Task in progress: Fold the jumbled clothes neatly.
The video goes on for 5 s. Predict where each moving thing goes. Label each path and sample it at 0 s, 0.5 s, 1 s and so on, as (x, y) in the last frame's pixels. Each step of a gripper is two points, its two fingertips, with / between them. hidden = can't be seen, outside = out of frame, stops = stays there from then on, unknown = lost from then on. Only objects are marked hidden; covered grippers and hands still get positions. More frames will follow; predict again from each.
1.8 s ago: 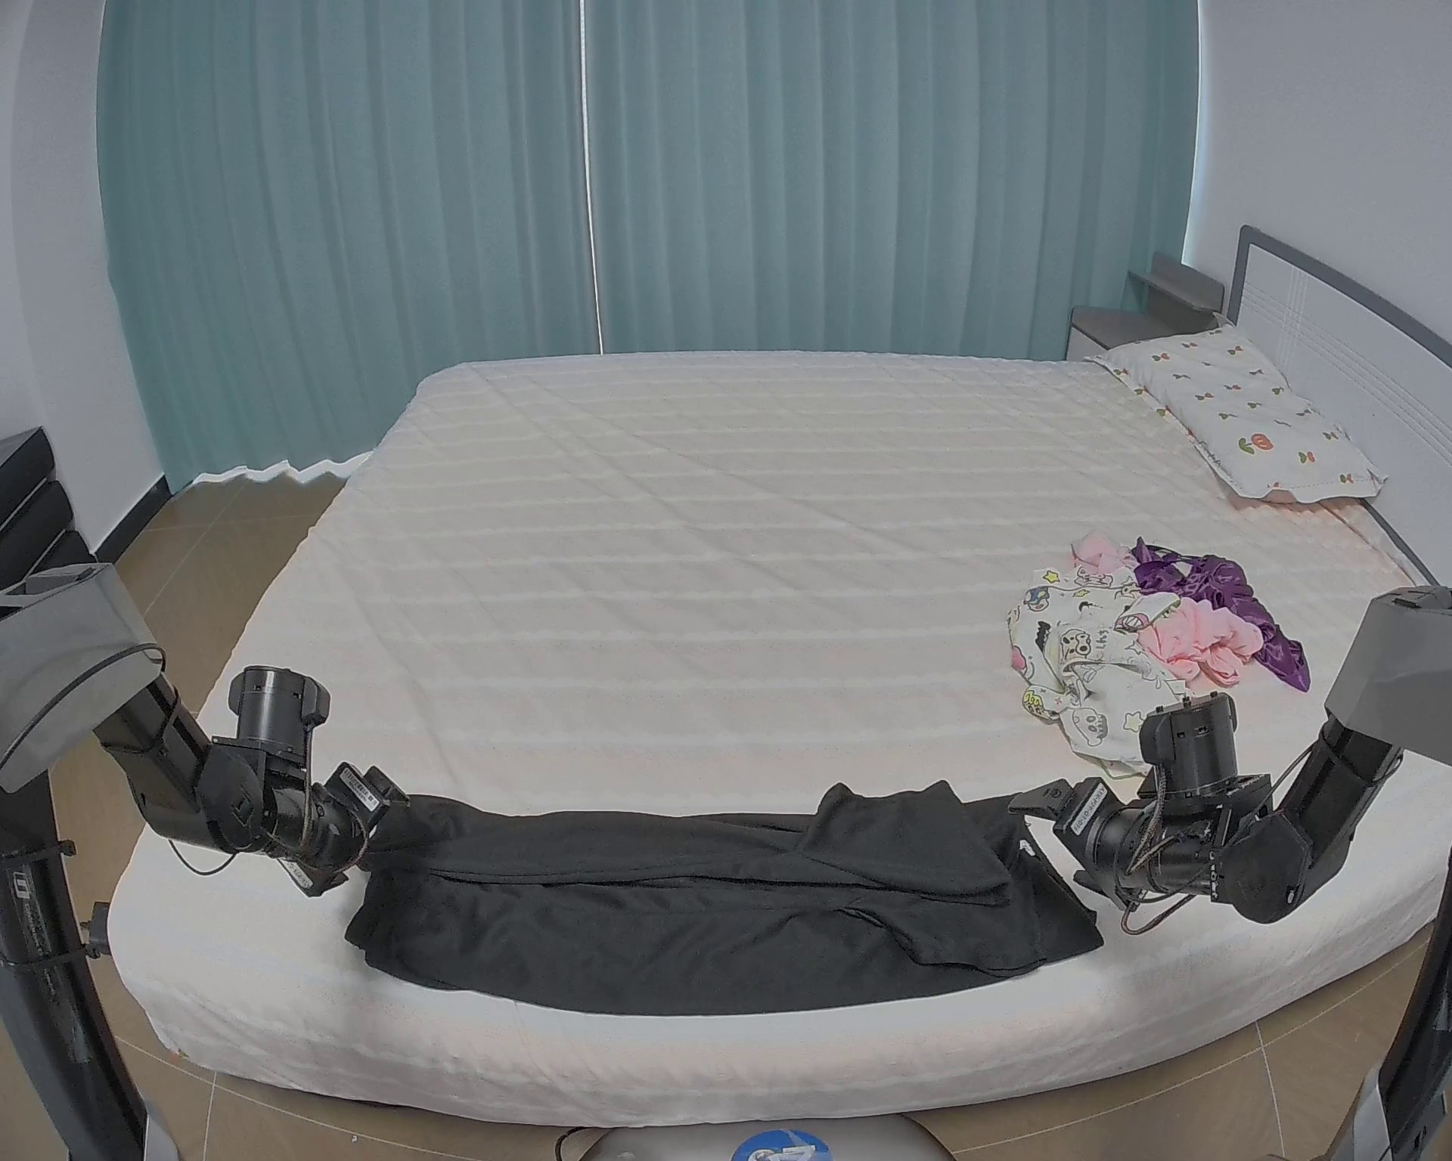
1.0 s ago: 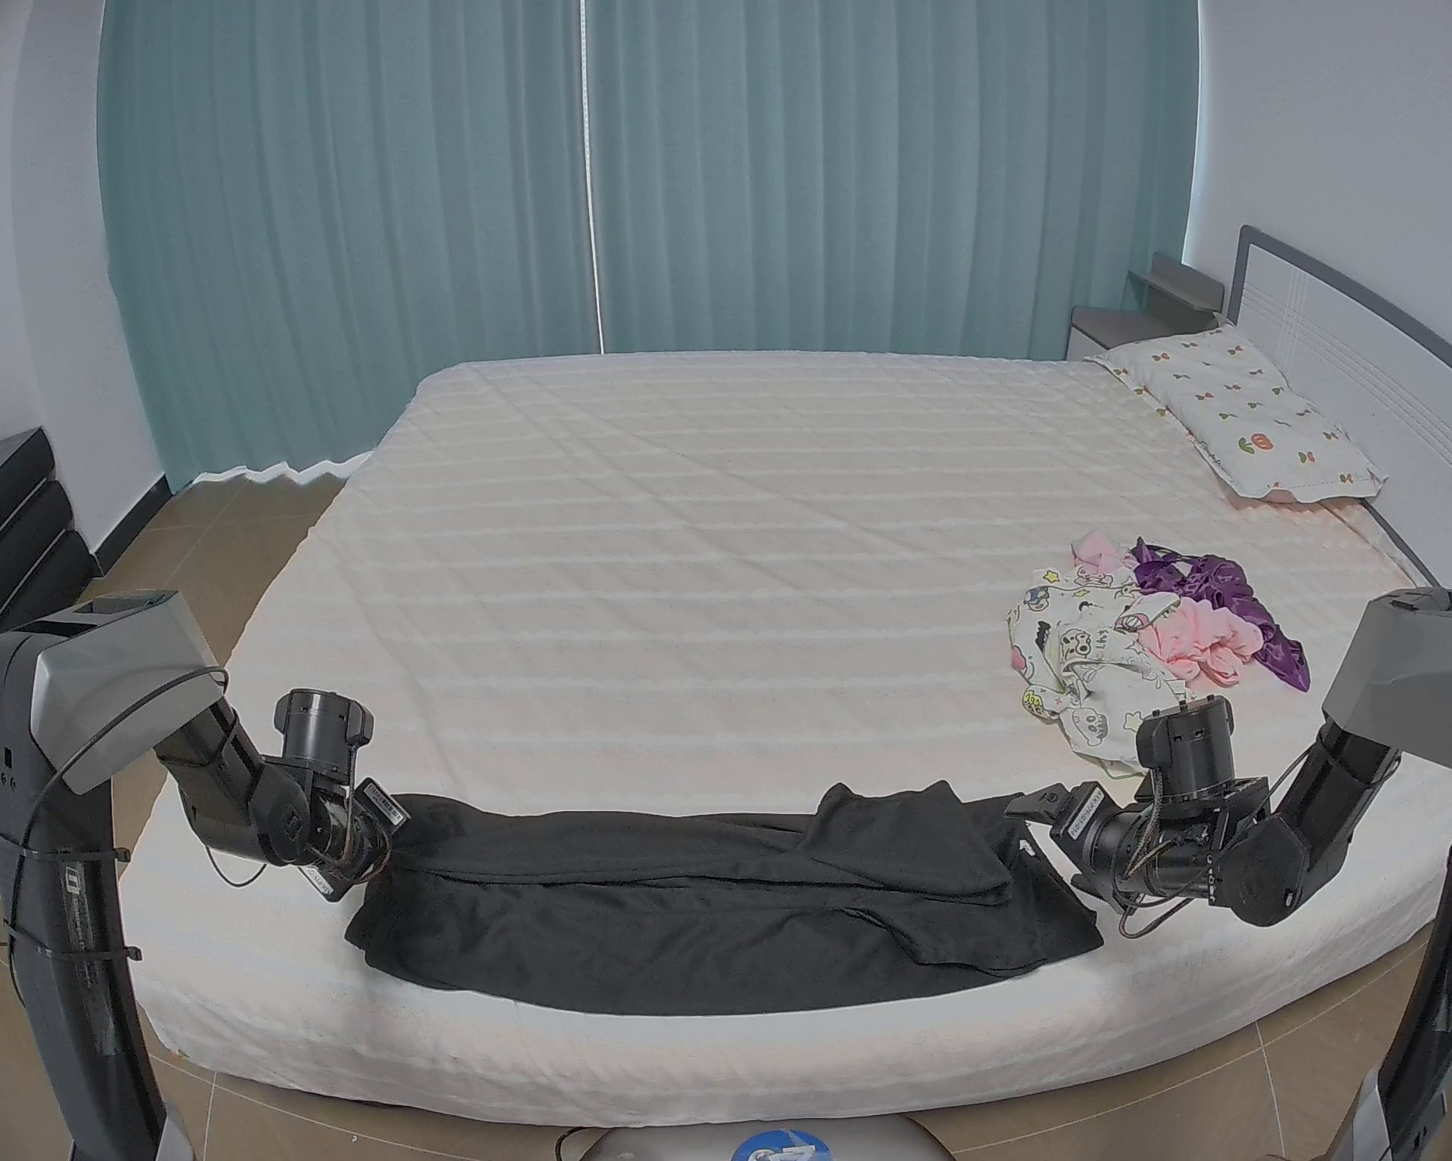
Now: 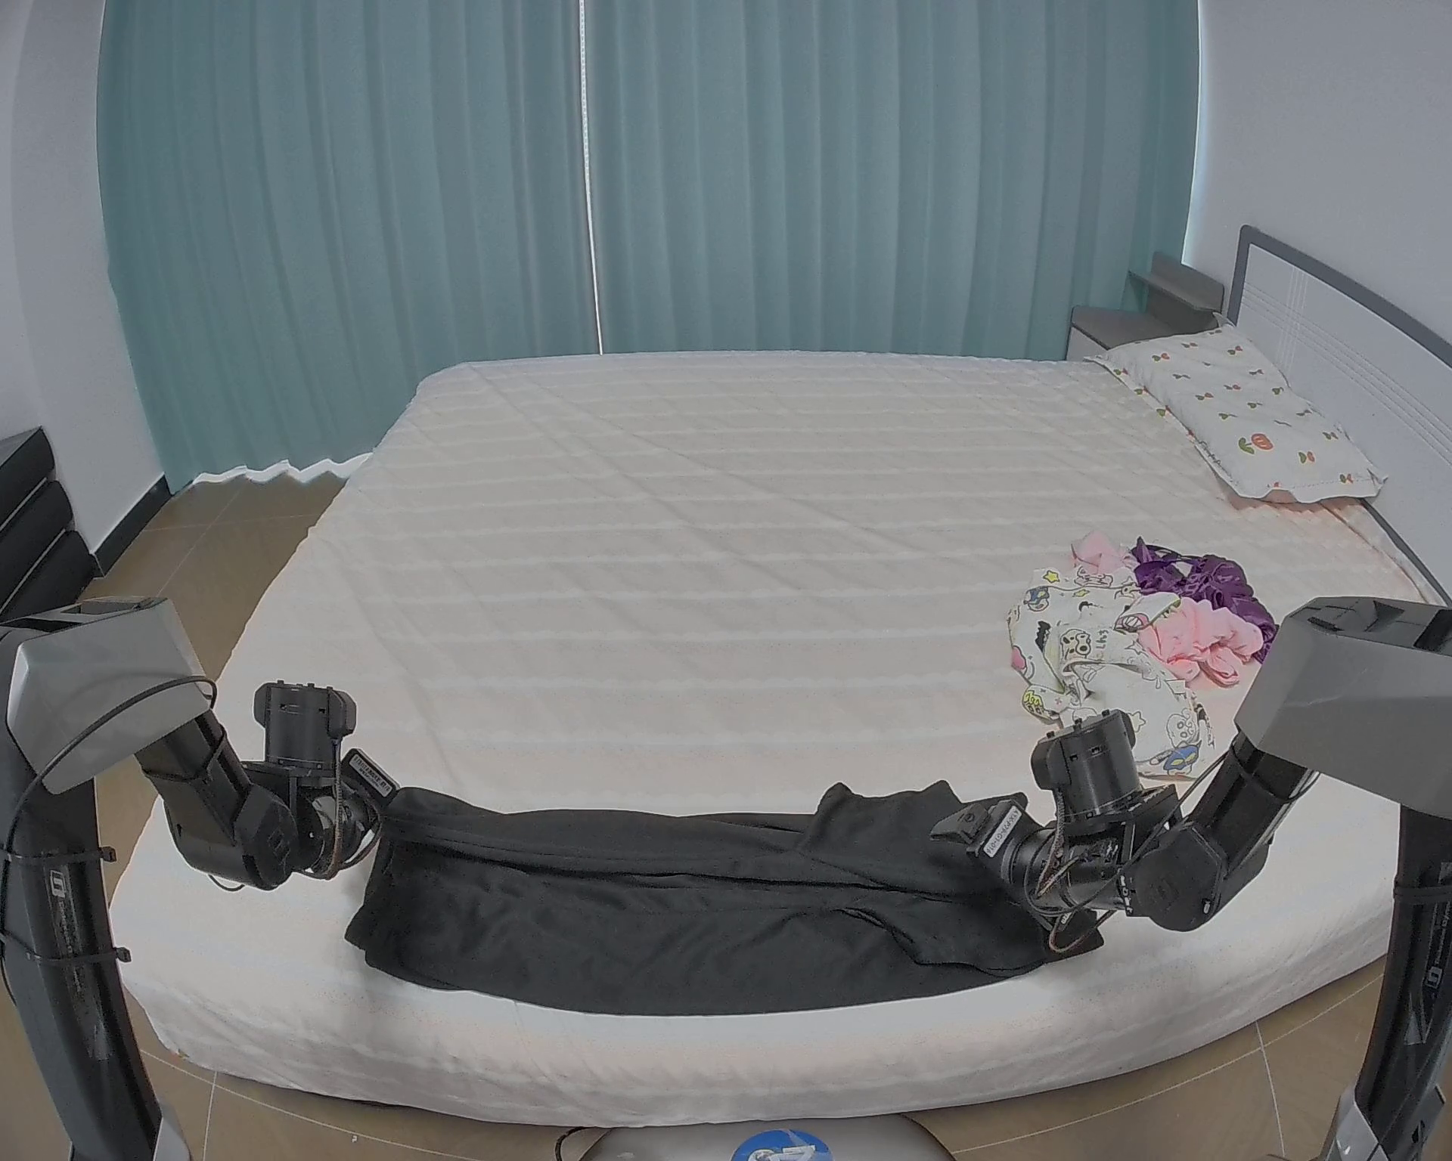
black shirt: (721, 898) (721, 898) (720, 894) (715, 861) (710, 839) (717, 837) (715, 837) (717, 871) (718, 884) (719, 898) (719, 898)
robot's left gripper: (367, 807)/(370, 803) (366, 806)/(370, 802) (362, 788)/(366, 784) (360, 695)/(364, 691) (346, 696)/(349, 692) (352, 723)/(356, 719) (352, 709)/(356, 705) (352, 772)/(356, 768) (356, 840)/(360, 837) (333, 886)/(392, 848) (289, 860)/(354, 805)
robot's right gripper: (940, 827)/(1010, 892) (970, 867)/(988, 884) (984, 820)/(987, 824) (991, 659)/(994, 664) (995, 673)/(998, 678) (1011, 650)/(1014, 654) (1017, 660)/(1020, 664) (1019, 740)/(1022, 743) (1010, 828)/(1014, 830) (973, 830)/(1036, 862) (1008, 778)/(1075, 828)

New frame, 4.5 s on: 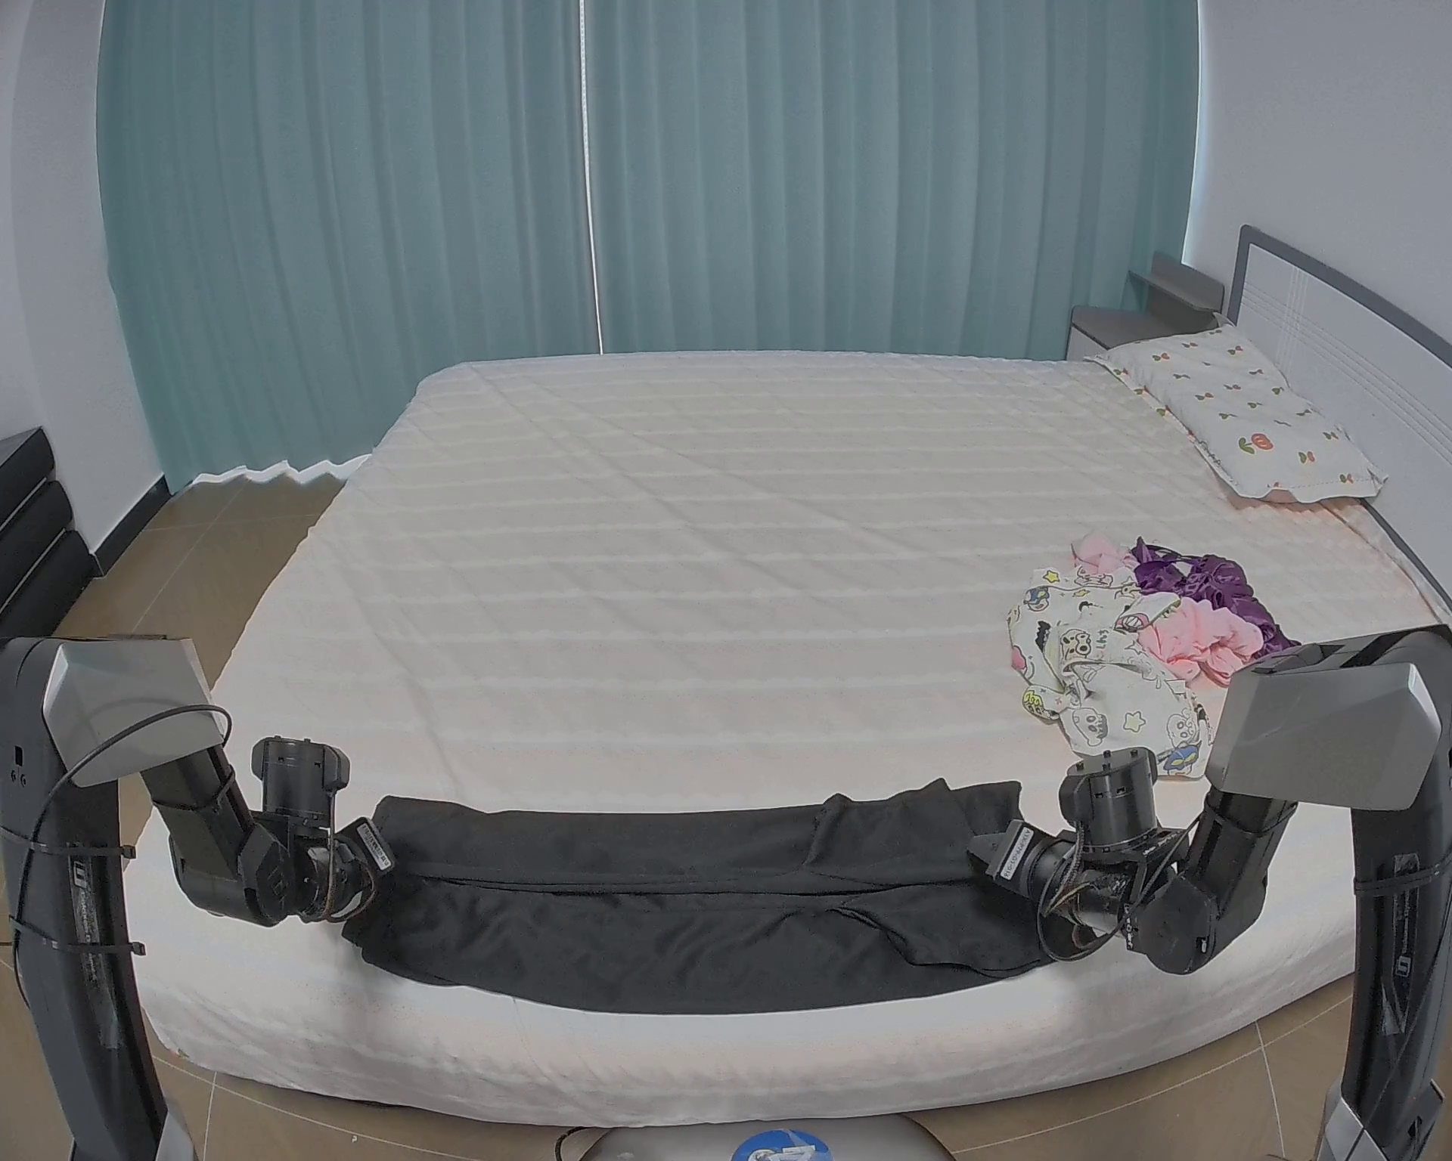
robot's left gripper: (333, 886)/(392, 848) (289, 860)/(354, 805) (323, 788)/(386, 734) (370, 808)/(413, 779) (372, 799)/(376, 797) (334, 826)/(401, 780) (324, 880)/(385, 821) (338, 915)/(411, 877) (361, 922)/(382, 914) (332, 942)/(336, 941) (322, 955)/(327, 954)
robot's right gripper: (973, 830)/(1036, 862) (1008, 778)/(1075, 828) (1000, 782)/(1061, 840) (996, 786)/(1054, 846) (995, 784)/(1046, 849) (998, 785)/(1050, 850) (998, 797)/(1051, 860) stops

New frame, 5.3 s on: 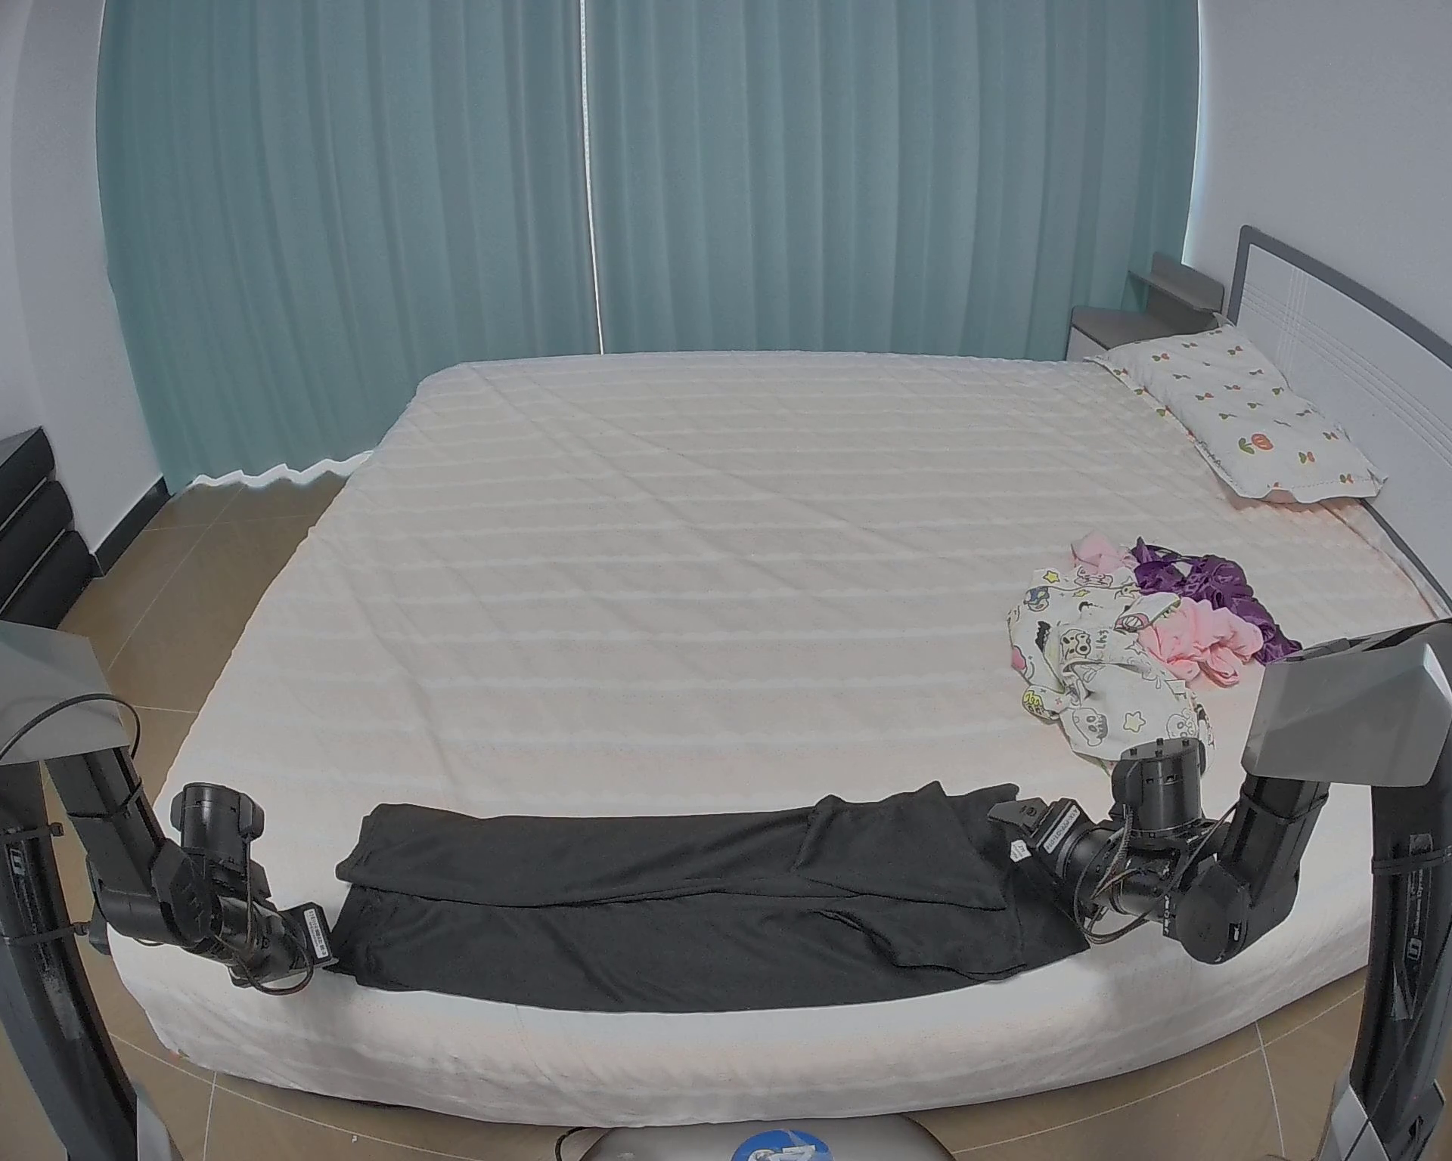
black shirt: (710, 902) (710, 902) (710, 902) (710, 902) (710, 902) (710, 902) (709, 885) (708, 868) (701, 863) (667, 861) (621, 859)
robot's left gripper: (306, 962)/(336, 953) (285, 887)/(360, 855) (330, 863)/(407, 844) (349, 878)/(425, 862) (384, 880)/(406, 877) (382, 877)/(388, 876) (381, 872)/(387, 872) (380, 859)/(386, 858) (397, 843)/(403, 842) (440, 836)/(447, 836) (503, 817)/(510, 816)

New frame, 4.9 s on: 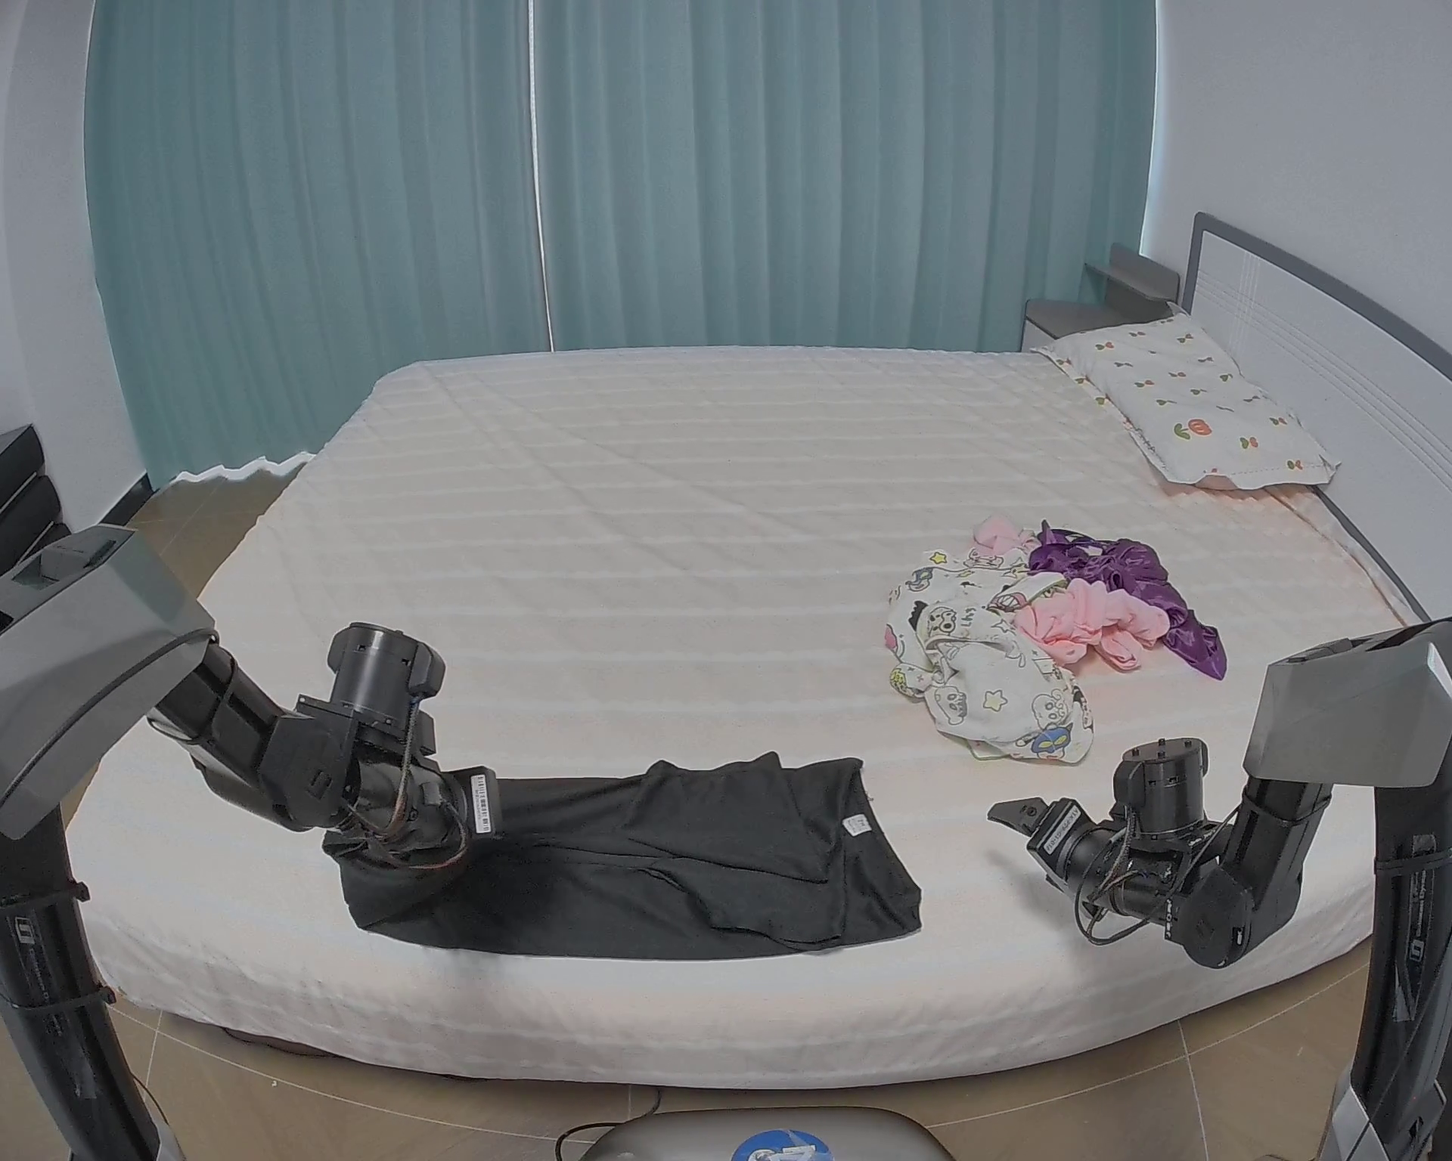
black shirt: (631, 859) (582, 859) (554, 861) (555, 866) (553, 871) (557, 873) (615, 874) (715, 877) (789, 883) (796, 893) (803, 893)
robot's left gripper: (487, 821)/(494, 820) (558, 814)/(565, 814) (618, 808)/(625, 808) (623, 820)/(725, 788) (594, 796)/(687, 737) (450, 838)/(520, 769) (376, 839)/(430, 761) (365, 843)/(412, 762) stops
robot's right gripper: (998, 806)/(1052, 868) (998, 807)/(1052, 869) (997, 807)/(1052, 869) (997, 808)/(1051, 870) (997, 810)/(1051, 872) (988, 806)/(1046, 865) (917, 788)/(992, 833) (812, 777)/(901, 814) (820, 838)/(911, 865) (905, 875)/(911, 876) (923, 876)/(964, 887)

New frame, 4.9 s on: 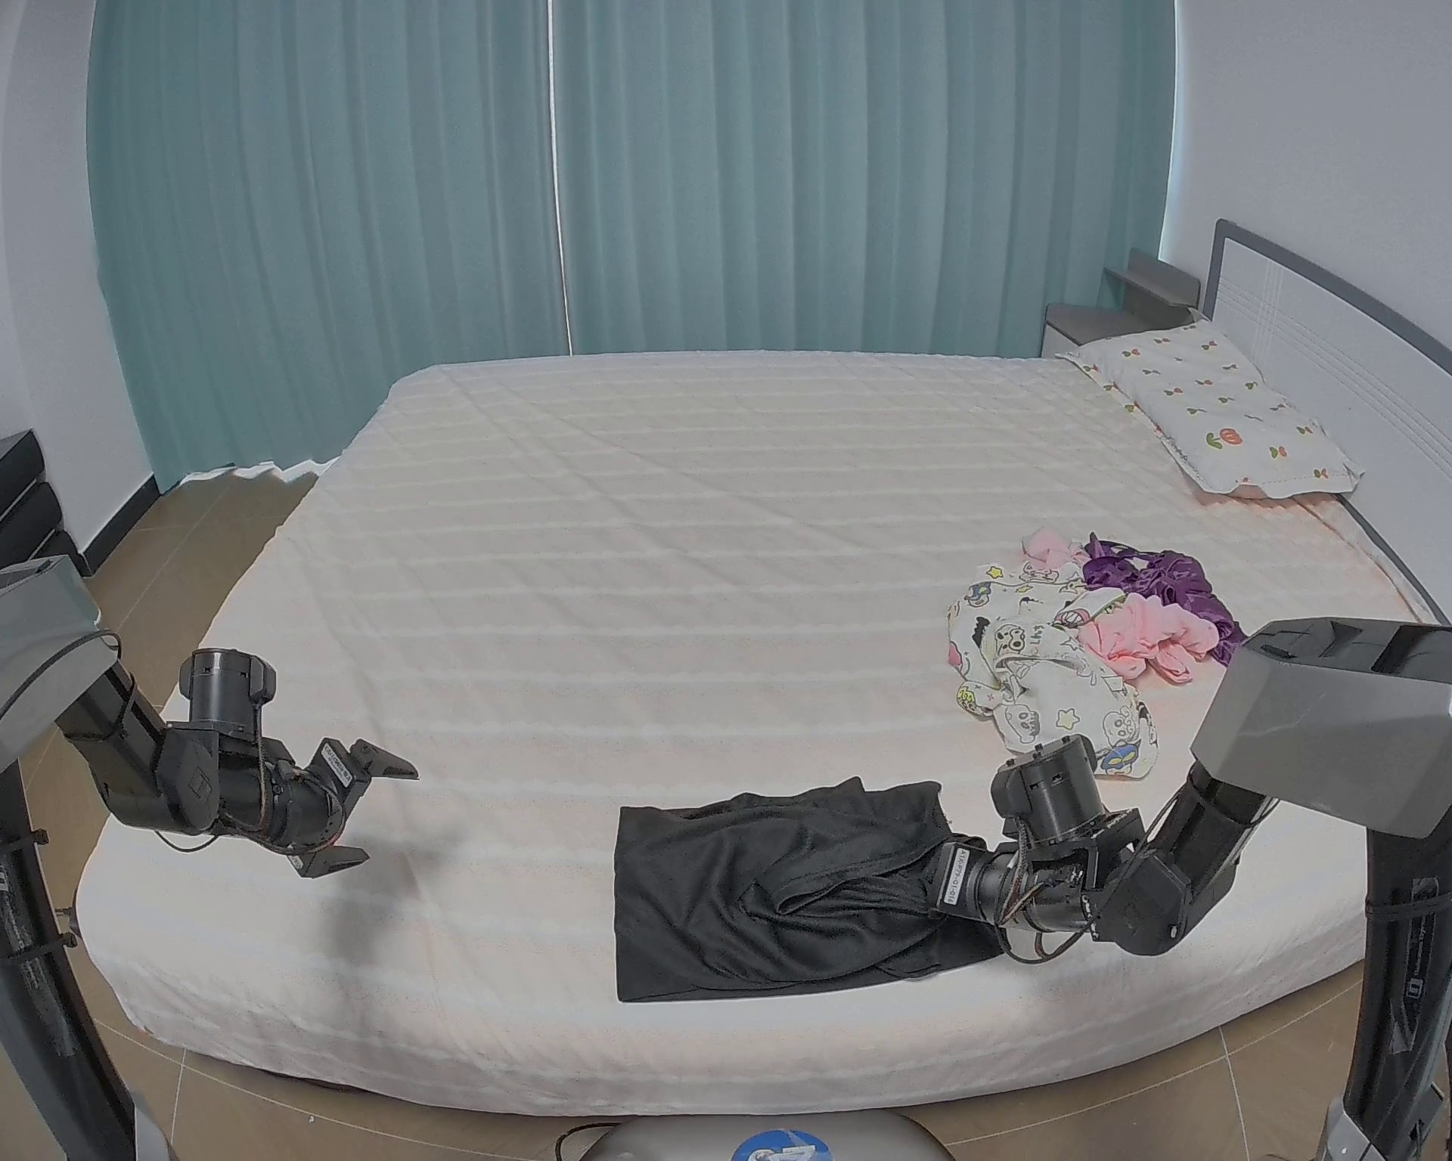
robot's right gripper: (936, 880)/(950, 883) (900, 797)/(989, 830) (749, 808)/(845, 833) (700, 868)/(799, 885) (705, 884)/(805, 899) (696, 879)/(795, 895) (709, 842)/(808, 862) (769, 868)/(789, 871) (863, 851)/(869, 851) (961, 813)/(965, 814) (989, 792)/(999, 795)

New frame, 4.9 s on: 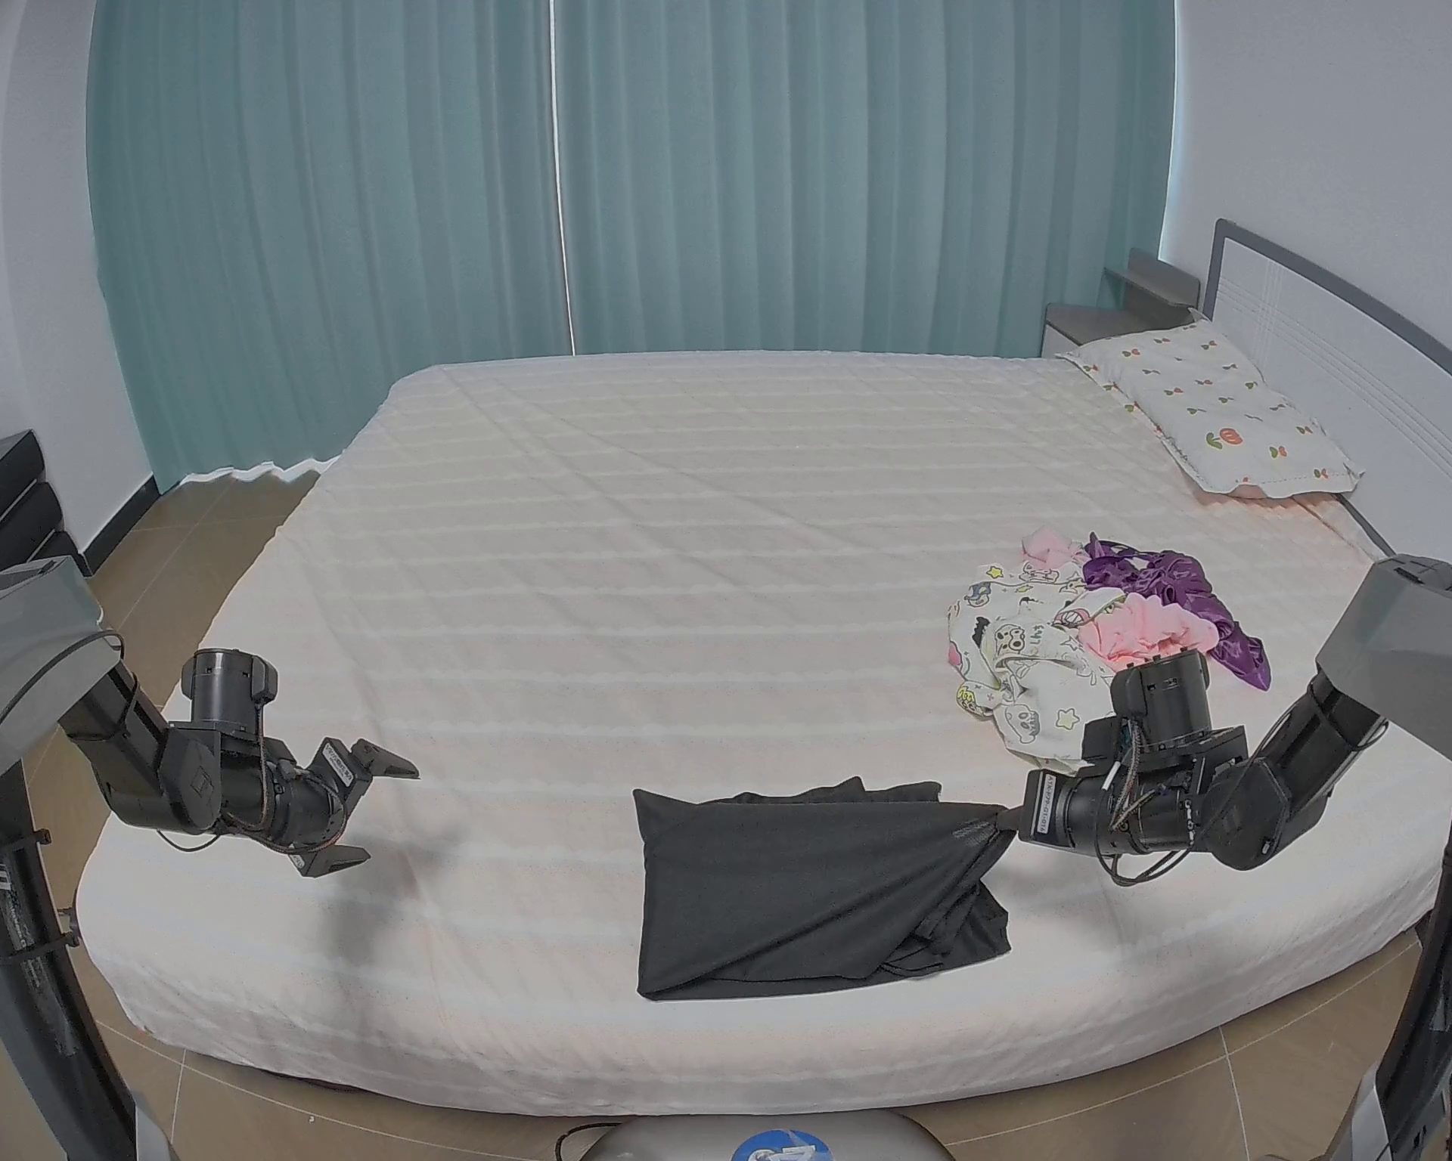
robot's right gripper: (999, 810)/(1004, 811) (934, 755)/(1008, 786) (943, 753)/(1013, 795) (910, 793)/(986, 830) (867, 866)/(949, 883) (884, 864)/(934, 877) (926, 872)/(930, 873) (968, 886)/(972, 887) (1013, 883)/(1016, 883) (967, 814)/(1036, 836) (909, 767)/(968, 803)

